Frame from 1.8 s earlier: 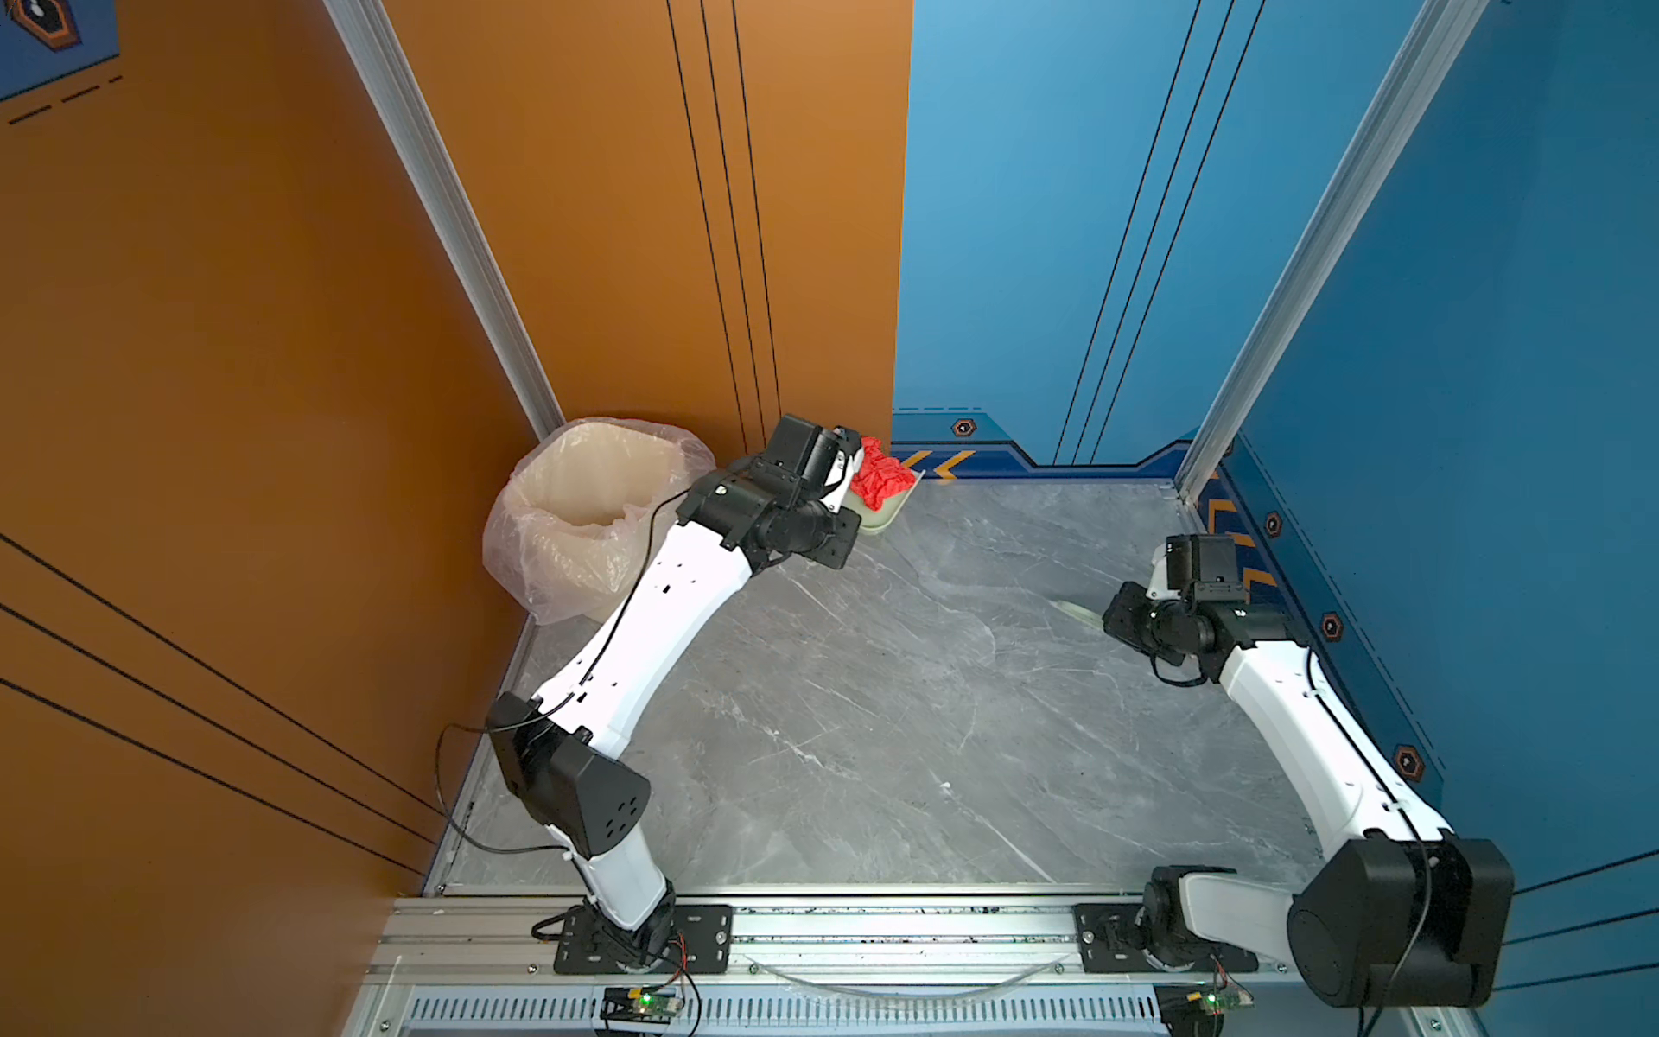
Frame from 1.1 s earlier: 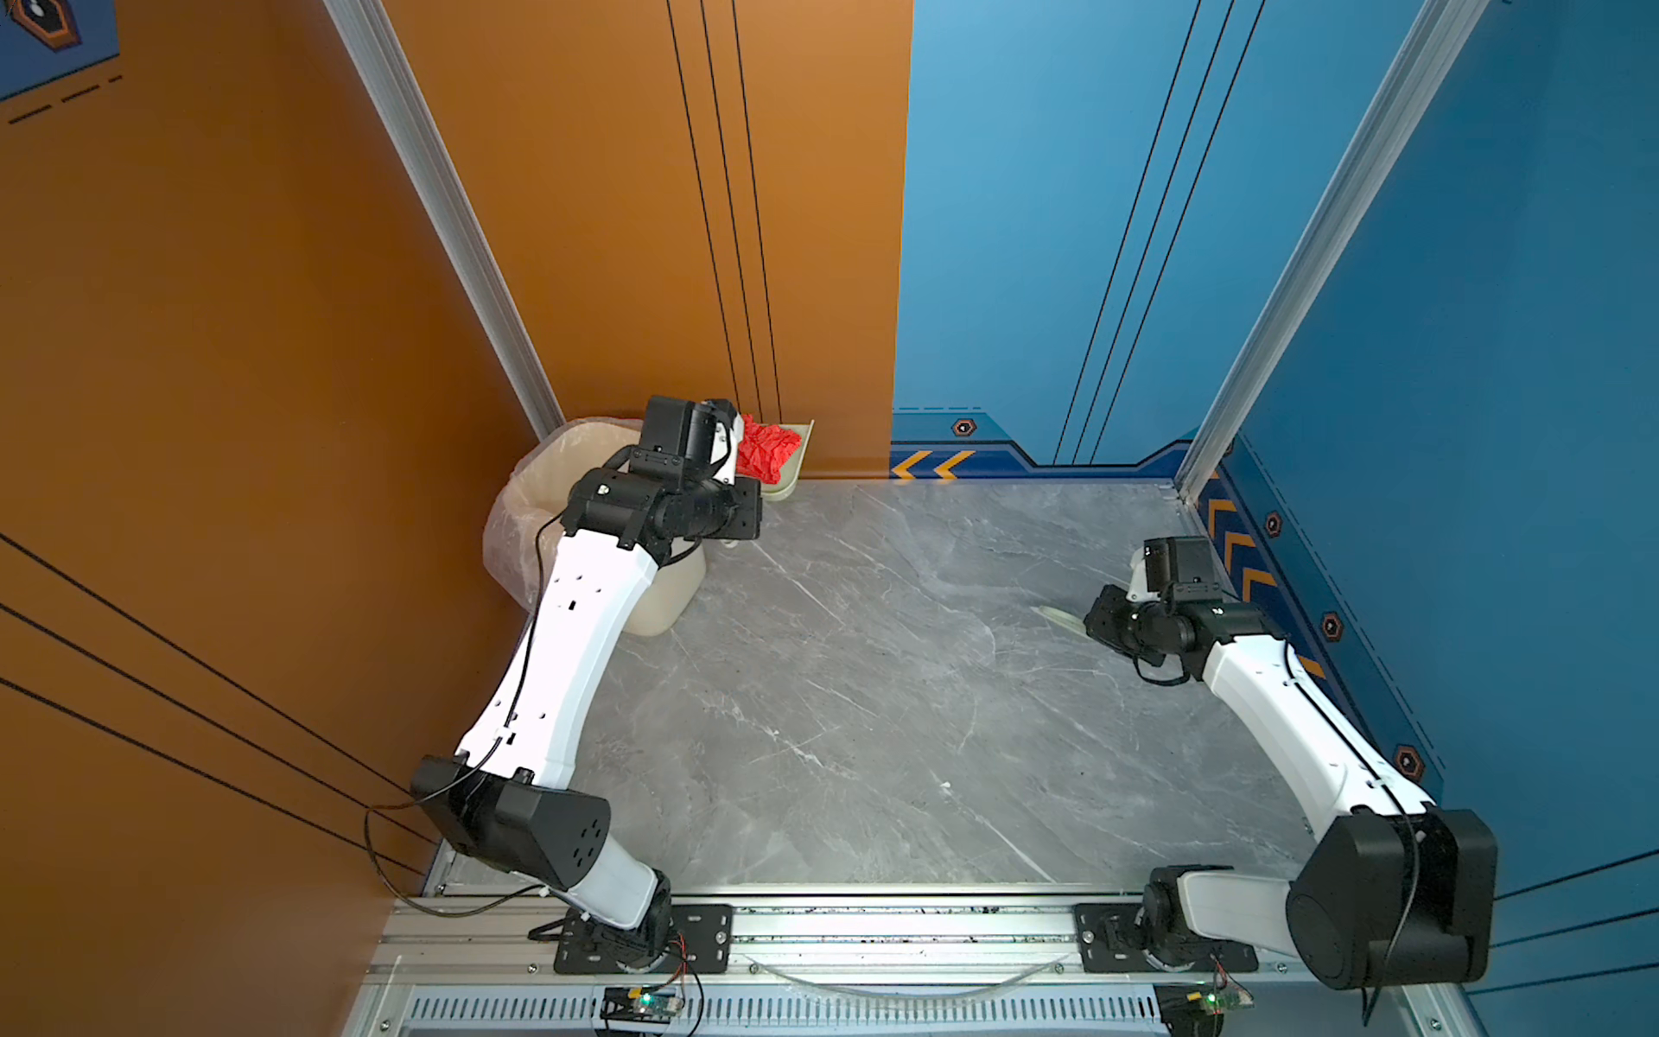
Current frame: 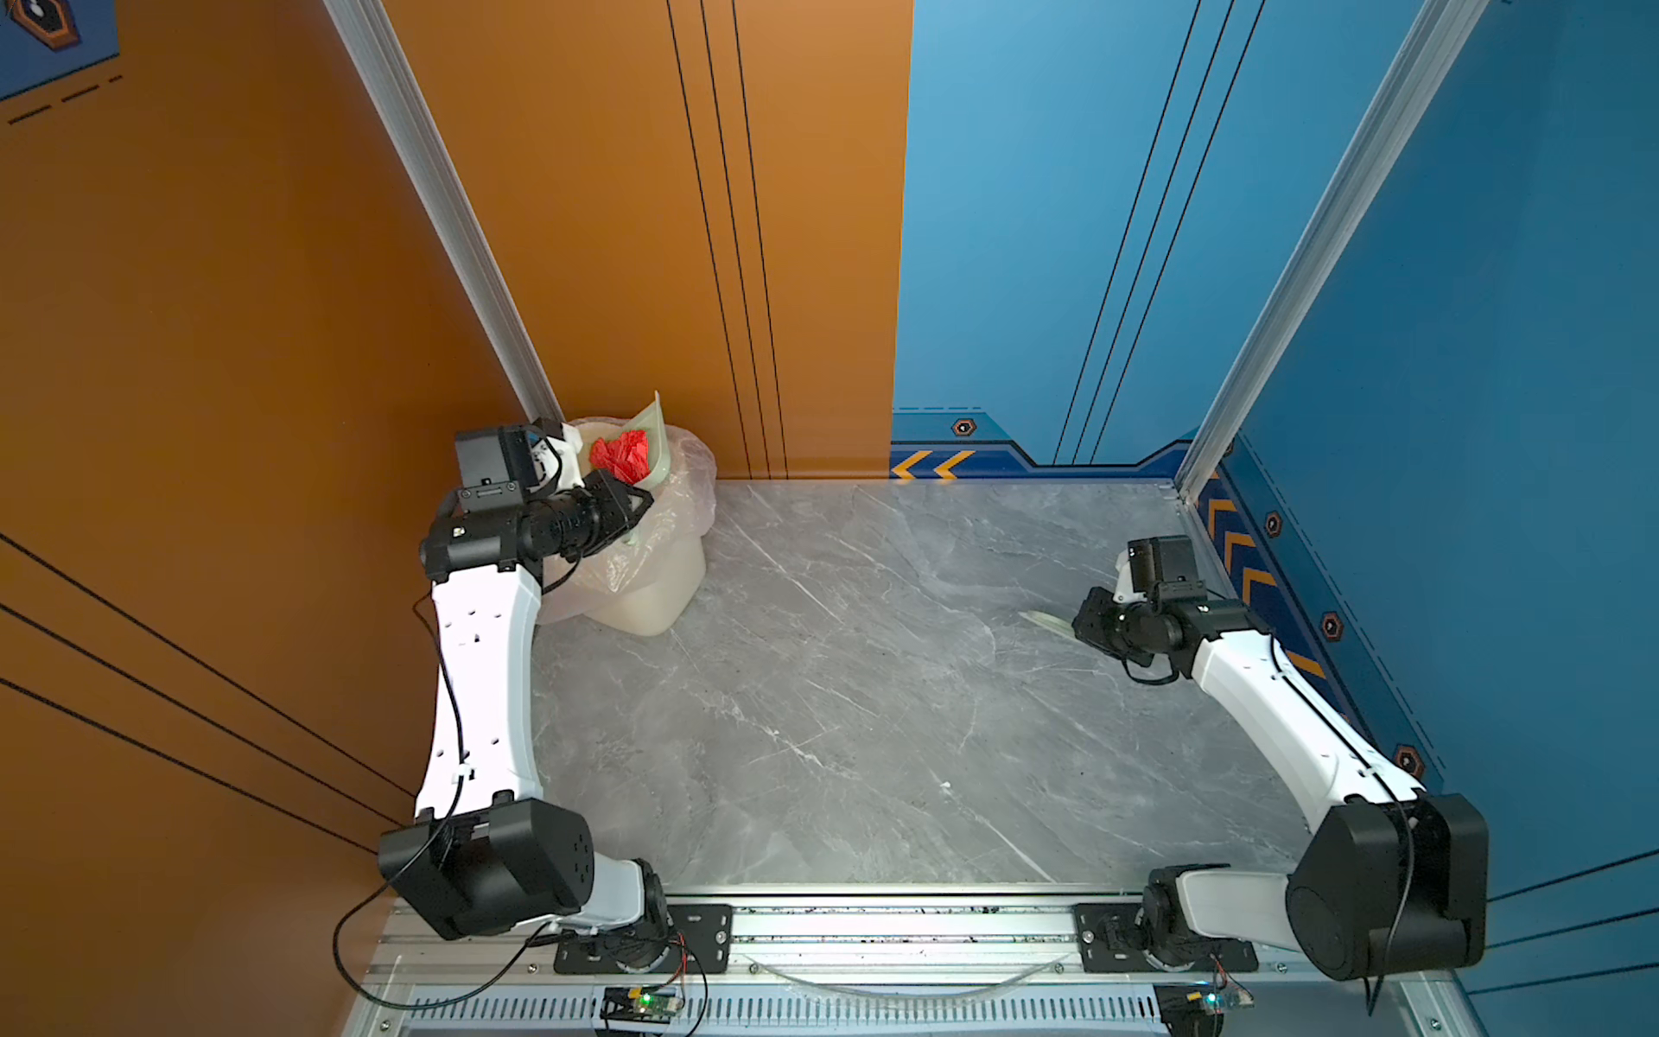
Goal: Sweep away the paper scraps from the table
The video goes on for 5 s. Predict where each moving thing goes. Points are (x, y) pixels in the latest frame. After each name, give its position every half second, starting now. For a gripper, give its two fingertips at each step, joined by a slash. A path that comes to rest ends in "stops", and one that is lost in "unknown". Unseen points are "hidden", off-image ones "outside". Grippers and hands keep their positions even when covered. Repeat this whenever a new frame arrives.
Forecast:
green dustpan: (630, 456) (627, 454) (609, 441) (597, 421) (589, 427) (580, 435) (584, 456) (593, 451) (582, 449) (555, 445) (543, 443)
red paper scrap: (619, 456) (612, 456) (591, 441) (564, 436) (552, 445) (538, 445) (543, 457) (578, 446) (588, 446) (596, 451) hidden
robot's left gripper: (640, 507)/(650, 499) (638, 502)/(644, 491) (628, 480)/(629, 469) (623, 457)/(619, 446) (619, 454)/(615, 442) (600, 483)/(603, 471) (599, 510)/(605, 499) (600, 487)/(612, 480) (580, 503)/(596, 498) (559, 496)/(576, 496) (535, 486)/(551, 492)

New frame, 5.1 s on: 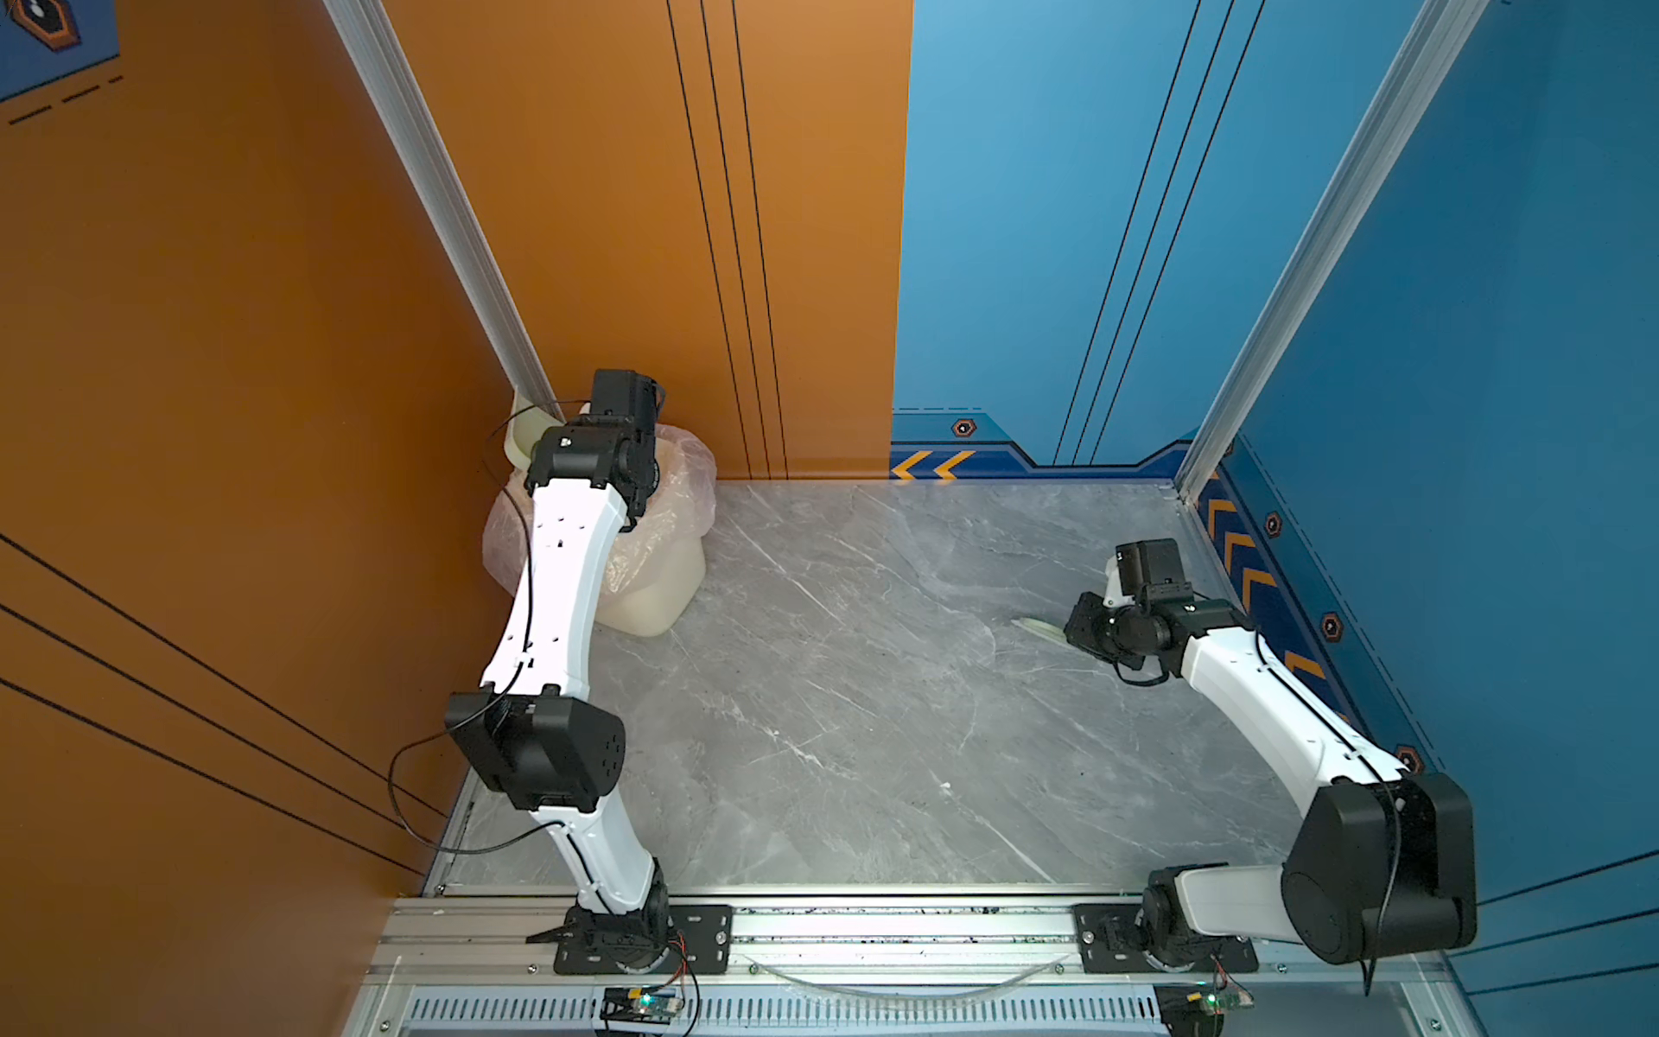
green dustpan: (542, 443) (531, 436) (547, 428) (638, 436) (712, 450) (822, 498) (894, 563) (931, 622) (941, 637) (958, 659) (962, 671)
green hand brush: (1055, 633) (1055, 635) (1055, 635) (1078, 625) (1121, 622) (1187, 622) hidden hidden hidden hidden hidden
pink paper scrap: hidden hidden hidden hidden hidden (1179, 633) (1179, 633) (1179, 633) (1179, 633) (1173, 630) (1135, 627)
robot's left gripper: (535, 486)/(550, 493) (523, 479)/(536, 489) (543, 478)/(559, 485) (607, 478)/(624, 479) (705, 499)/(720, 499) (800, 544)/(813, 545) (863, 602)/(876, 606) (891, 647)/(903, 652) (903, 663)/(915, 669) (917, 681)/(928, 689) (919, 693)/(929, 702)
robot's right gripper: (1068, 630)/(1077, 634) (1069, 633)/(1079, 638) (1070, 632)/(1080, 637) (1091, 623)/(1100, 628) (1137, 624)/(1146, 630) (1195, 622)/(1206, 629) (1241, 621)/(1251, 630) (1251, 634)/(1261, 643) (1239, 644)/(1248, 653) (1224, 651)/(1233, 659) (1178, 644)/(1188, 651)

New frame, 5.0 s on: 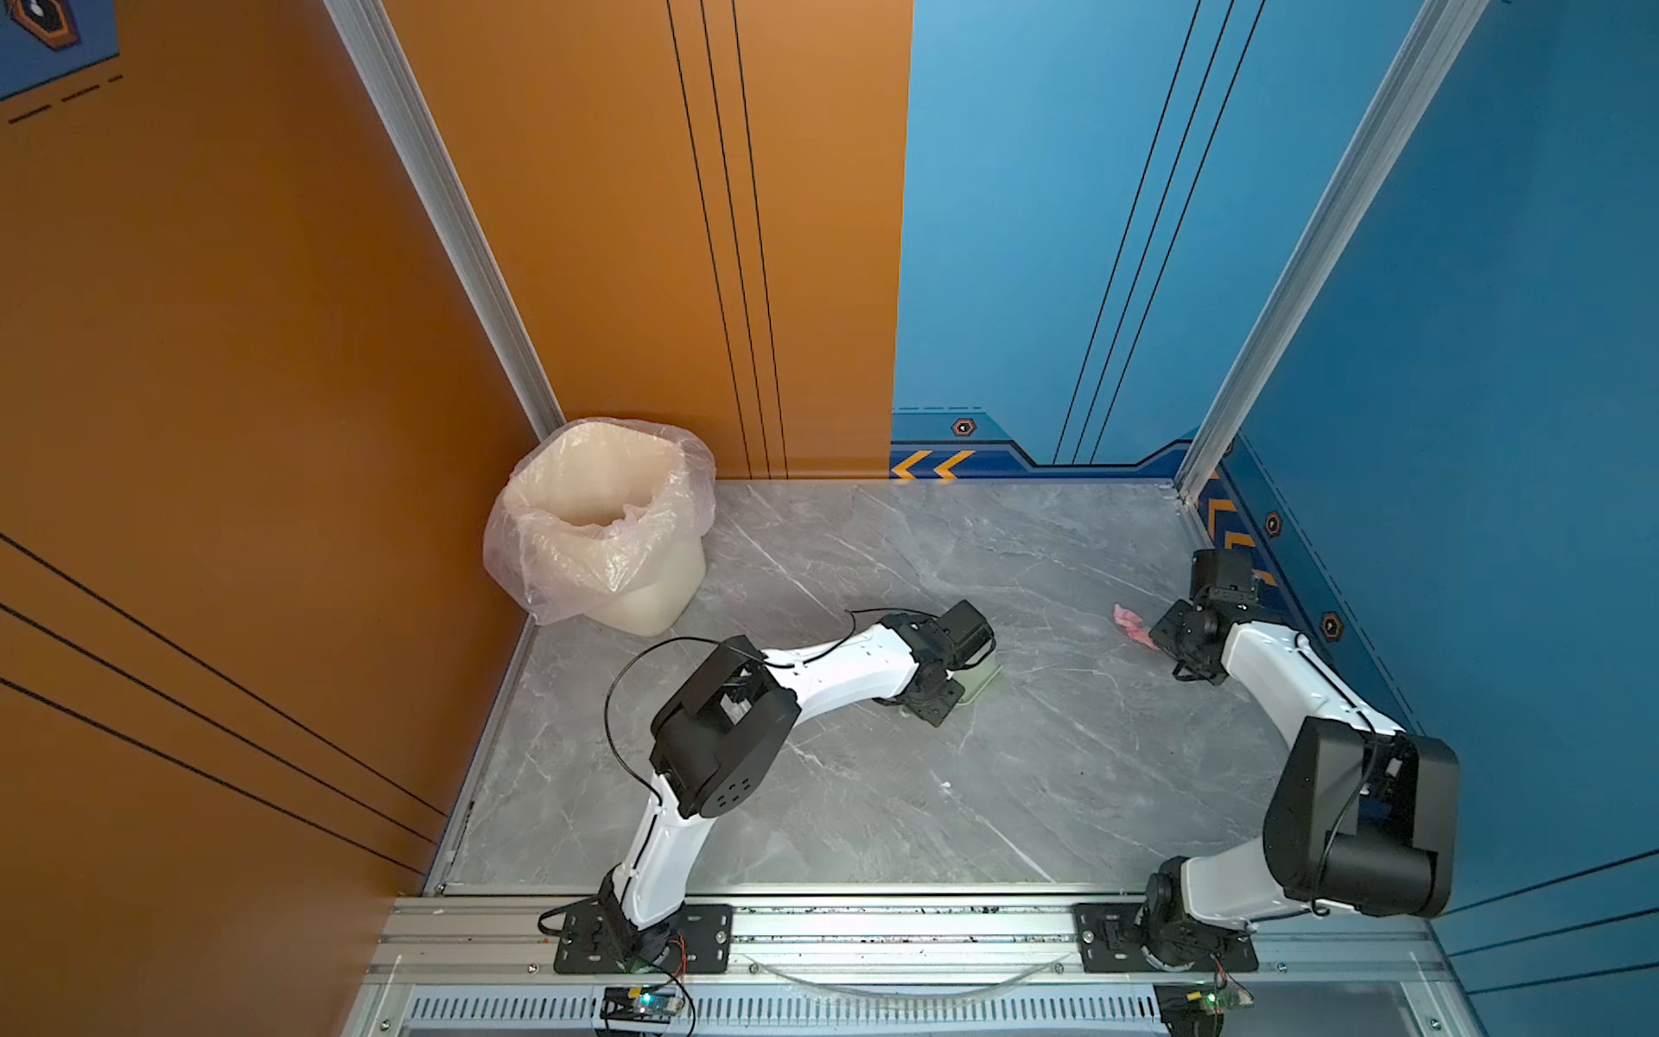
green dustpan: (962, 671) (967, 674) (967, 674) (967, 674) (964, 674) (963, 674) (960, 673) (952, 671) (949, 659) (933, 621) (894, 574)
green hand brush: hidden (1058, 640) (1076, 620) (1051, 630) (1022, 651) (1006, 662) (1010, 657) (1028, 654) (1061, 654) (1086, 658) (1085, 658)
pink paper scrap: (1135, 627) (1016, 638) (1011, 640) (1011, 640) (990, 663) (977, 677) (980, 672) (978, 667) (974, 647) (956, 602) (918, 552)
robot's left gripper: (919, 693)/(929, 702) (924, 693)/(935, 701) (924, 693)/(935, 701) (924, 693)/(934, 702) (924, 693)/(934, 702) (923, 694)/(933, 702) (922, 694)/(932, 701) (916, 691)/(927, 698) (916, 680)/(928, 686) (919, 658)/(931, 662) (902, 601)/(915, 606)
robot's right gripper: (1178, 644)/(1188, 651) (1074, 645)/(1084, 650) (1082, 616)/(1093, 621) (1067, 626)/(1078, 630) (1010, 652)/(1021, 653) (1000, 654)/(1010, 655) (1008, 652)/(1018, 653) (1032, 650)/(1042, 651) (1090, 652)/(1101, 656) stops

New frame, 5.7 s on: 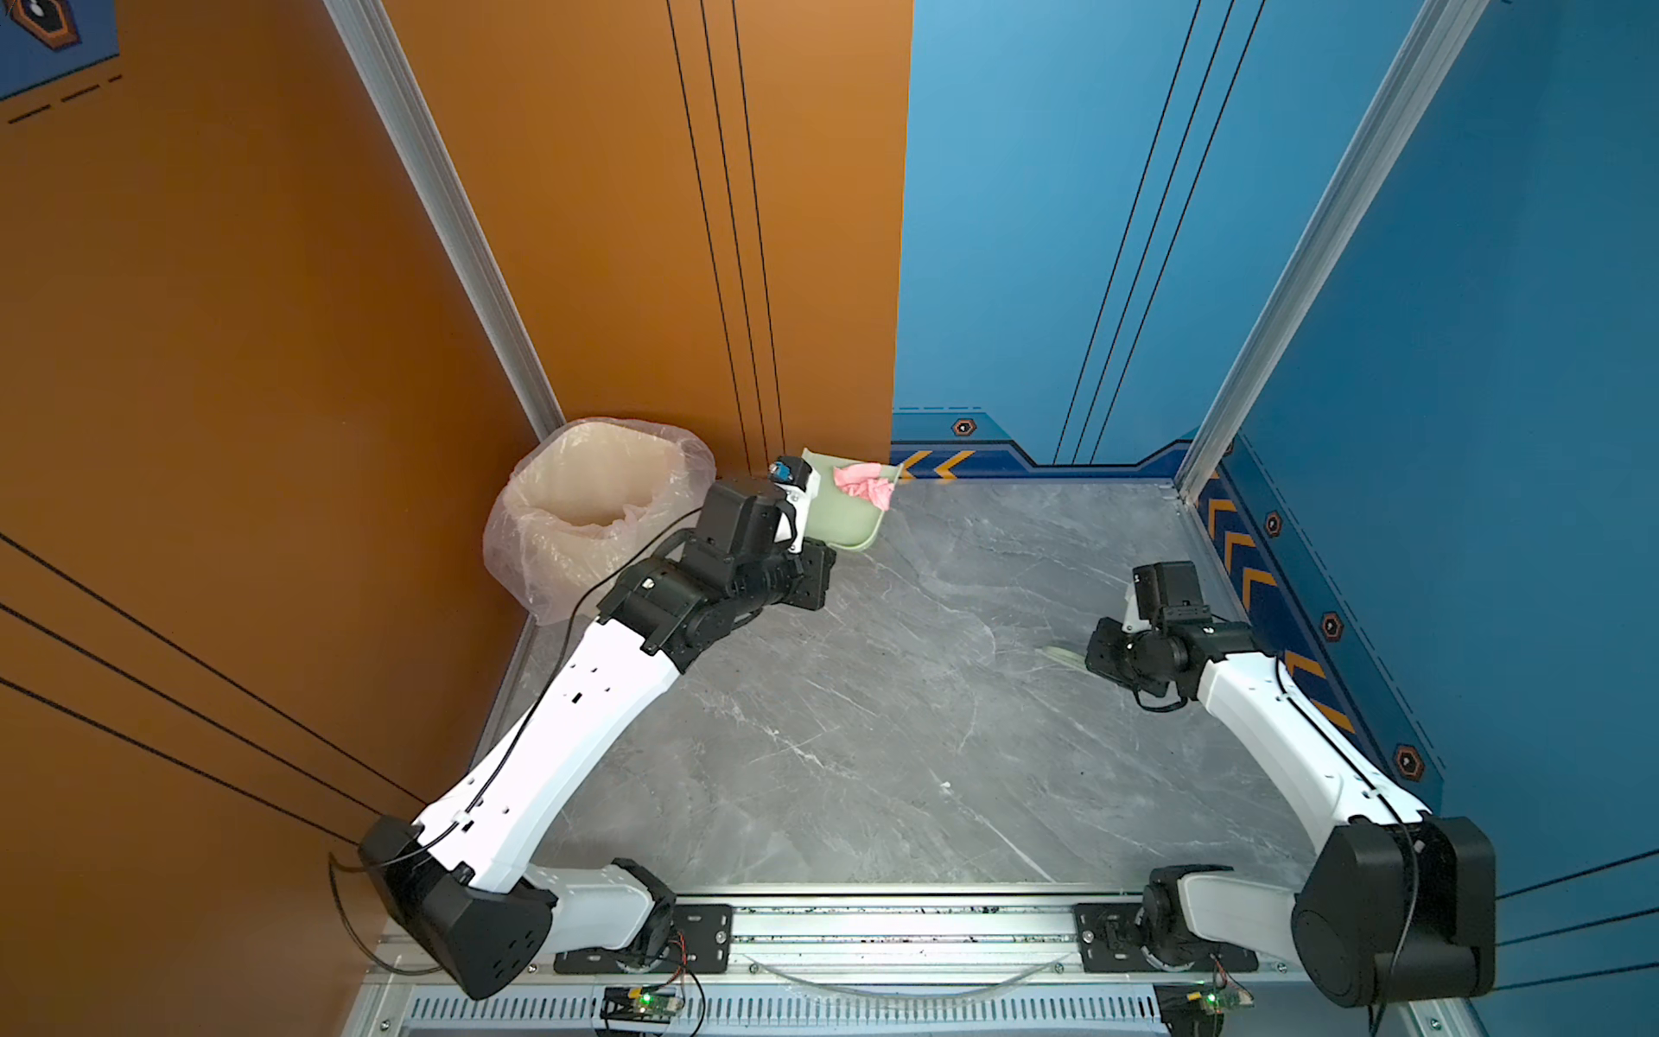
green dustpan: (840, 508) (732, 478) (649, 472) (611, 471) (589, 466) (566, 461) (549, 457) (535, 452) (539, 436) (607, 423) (713, 461)
green hand brush: (1083, 658) (1079, 658) (1074, 662) (1066, 662) (1059, 660) (1053, 657) (1049, 653) stops
pink paper scrap: (863, 482) (744, 456) (657, 452) hidden hidden hidden hidden hidden hidden hidden hidden
robot's left gripper: (818, 555)/(833, 558) (706, 527)/(722, 525) (631, 527)/(647, 522) (593, 518)/(608, 512) (574, 518)/(590, 514) (563, 514)/(580, 515) (544, 511)/(560, 517) (527, 494)/(539, 504) (522, 479)/(533, 490) (597, 468)/(613, 475) (697, 504)/(712, 508)
robot's right gripper: (1091, 657)/(1101, 662) (1087, 657)/(1097, 662) (1083, 658)/(1093, 663) (1072, 659)/(1082, 663) (1067, 652)/(1076, 656) stops

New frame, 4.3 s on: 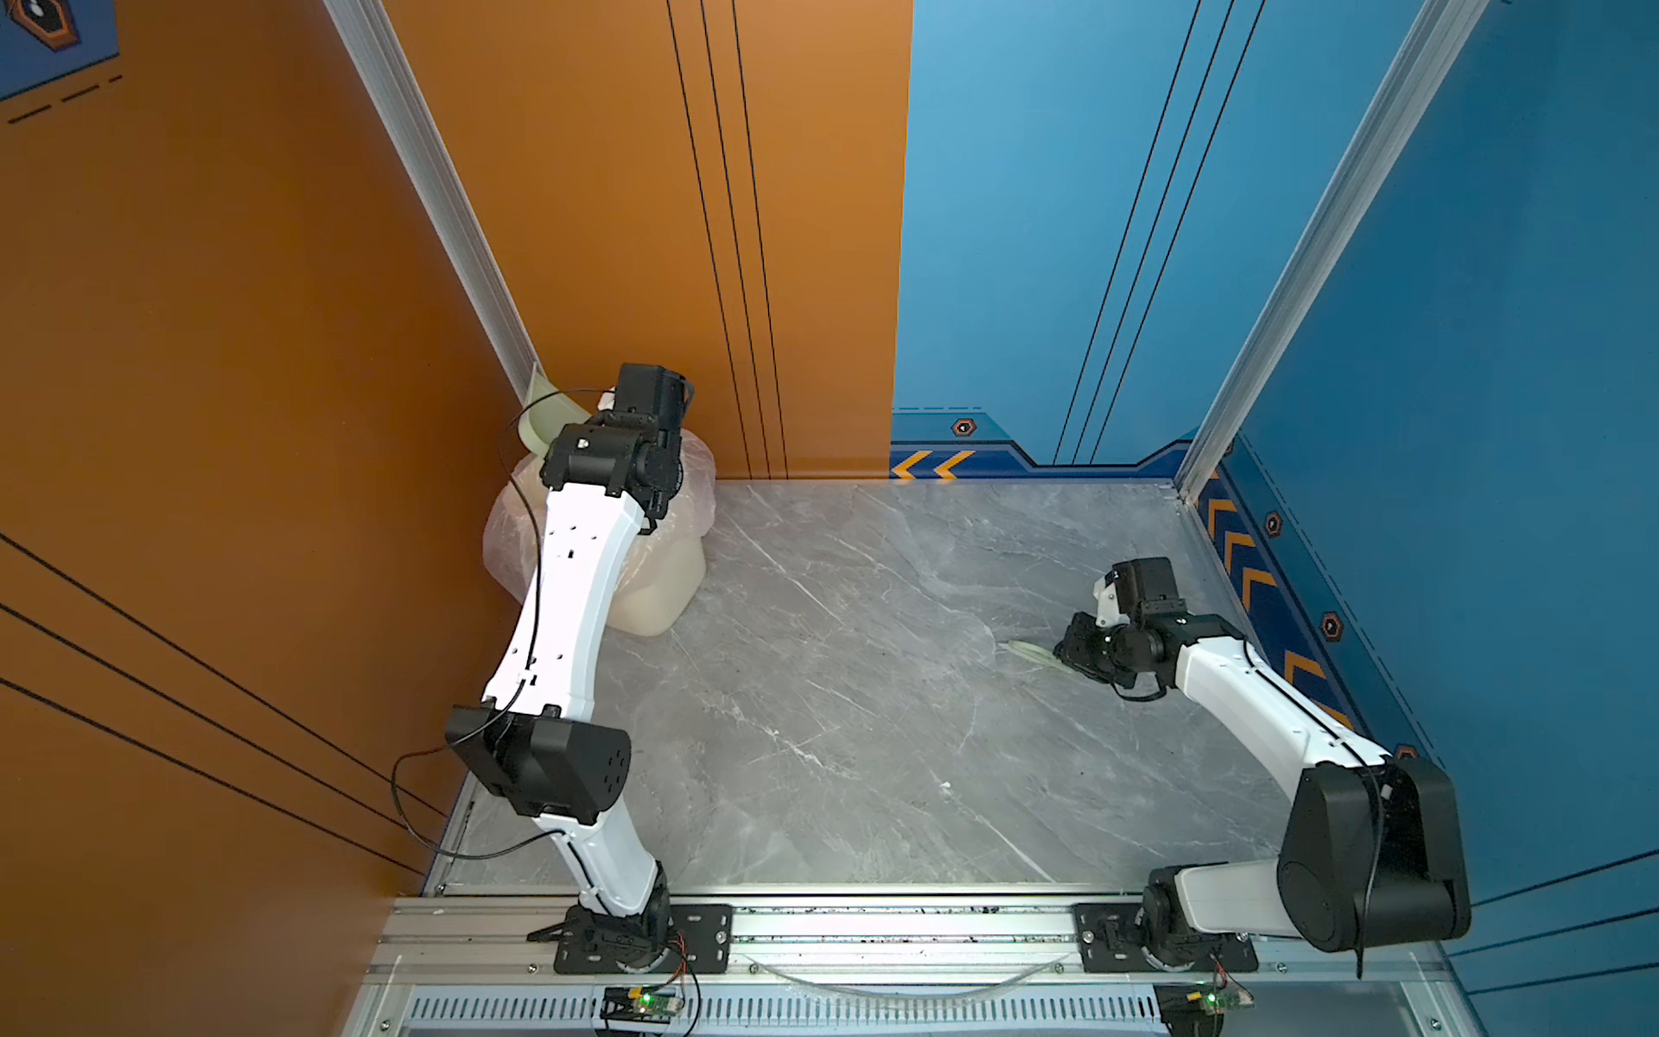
green dustpan: (555, 417) (684, 430) (757, 508) hidden hidden hidden hidden (839, 635) (837, 641) stops
green hand brush: (1042, 653) (1040, 648) (1037, 651) (1027, 655) (1014, 662) (999, 677) (976, 692) (960, 707) stops
robot's left gripper: (548, 471)/(563, 479) (658, 482)/(675, 488) (734, 552)/(749, 554) (781, 586)/(796, 586) (802, 612)/(816, 612) (816, 633)/(830, 633) (830, 642)/(844, 642) (832, 655)/(845, 655) (831, 659)/(844, 659) (832, 661)/(846, 661) (828, 666)/(855, 666)
robot's right gripper: (1057, 652)/(1066, 657) (1056, 645)/(1066, 649) (1054, 646)/(1063, 650) (1042, 649)/(1051, 653) (1030, 653)/(1040, 656) (1018, 665)/(1028, 668) (991, 680)/(1001, 682) (970, 703)/(980, 704) (960, 688)/(970, 690) (964, 669)/(975, 672) (966, 666)/(987, 671)

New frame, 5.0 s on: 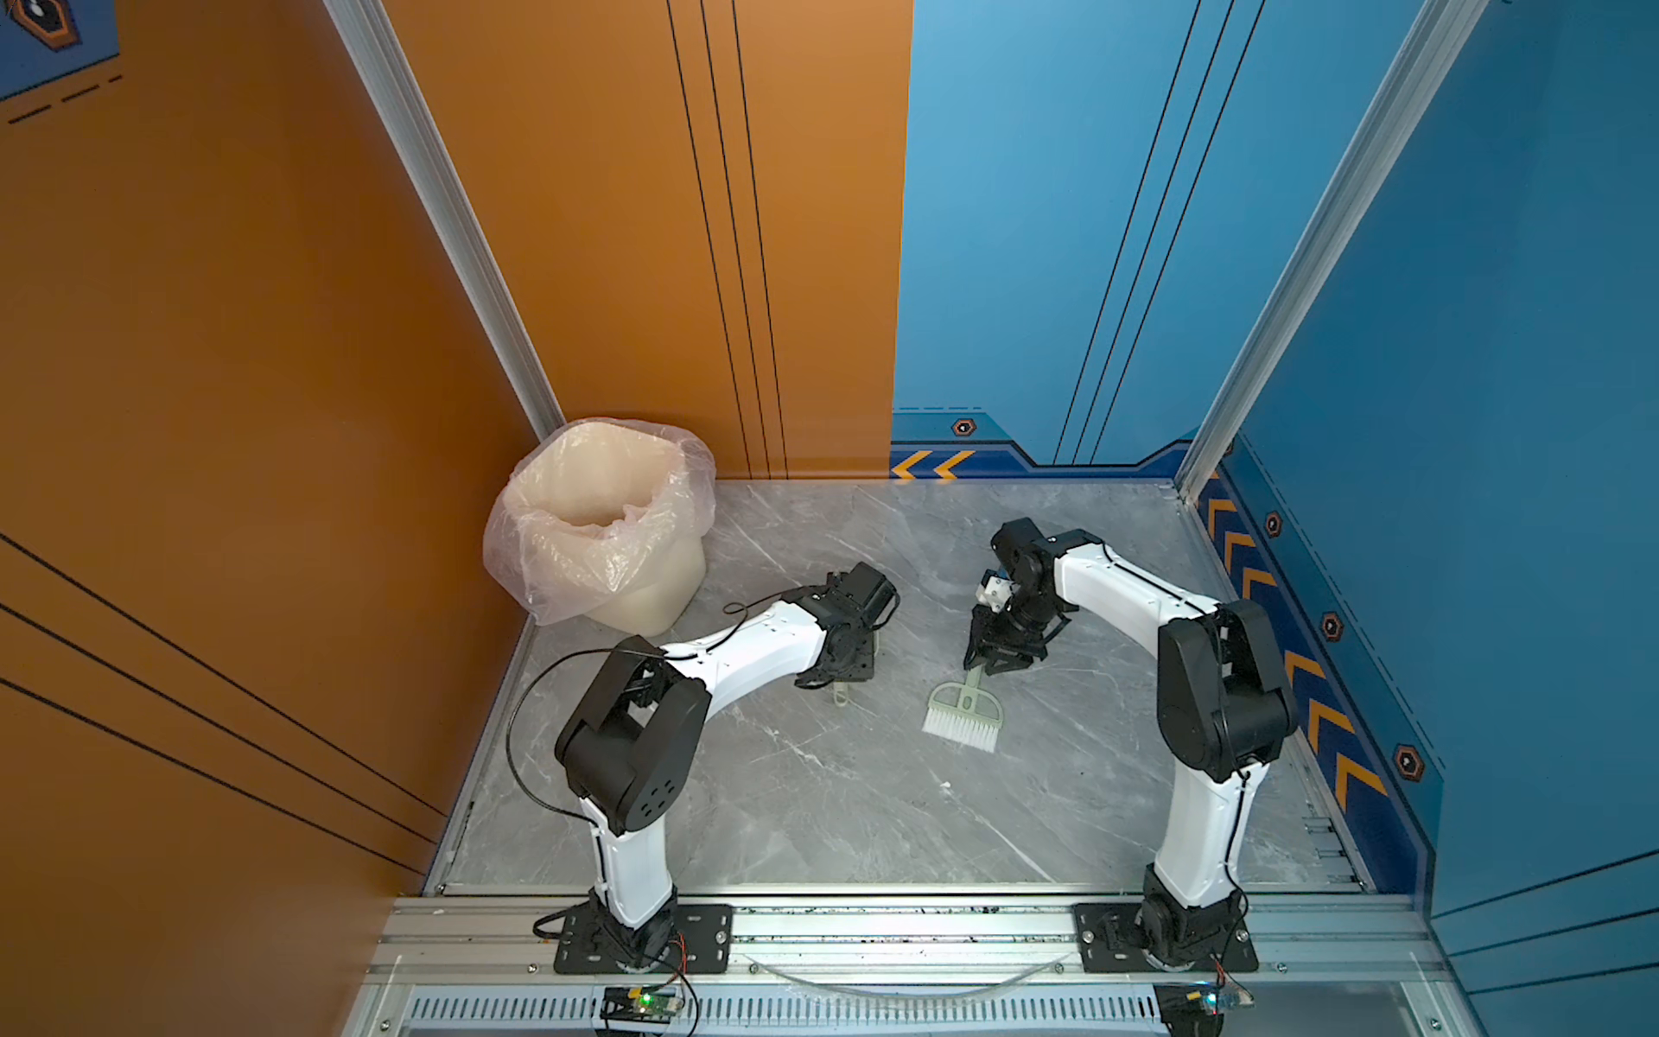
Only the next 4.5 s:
robot's left gripper: (828, 666)/(855, 666) (813, 666)/(875, 667) (814, 654)/(876, 655) (804, 651)/(869, 654) (780, 647)/(846, 658) (741, 655)/(808, 671) (695, 652)/(762, 665) (635, 652)/(705, 650) stops
robot's right gripper: (966, 666)/(987, 671) (968, 663)/(990, 668) (980, 649)/(1004, 653) (974, 660)/(1002, 663) (968, 663)/(995, 667) (970, 673)/(998, 675) (977, 666)/(1006, 668) (993, 650)/(1022, 649) (1031, 625)/(1061, 625) (1075, 621)/(1105, 623)

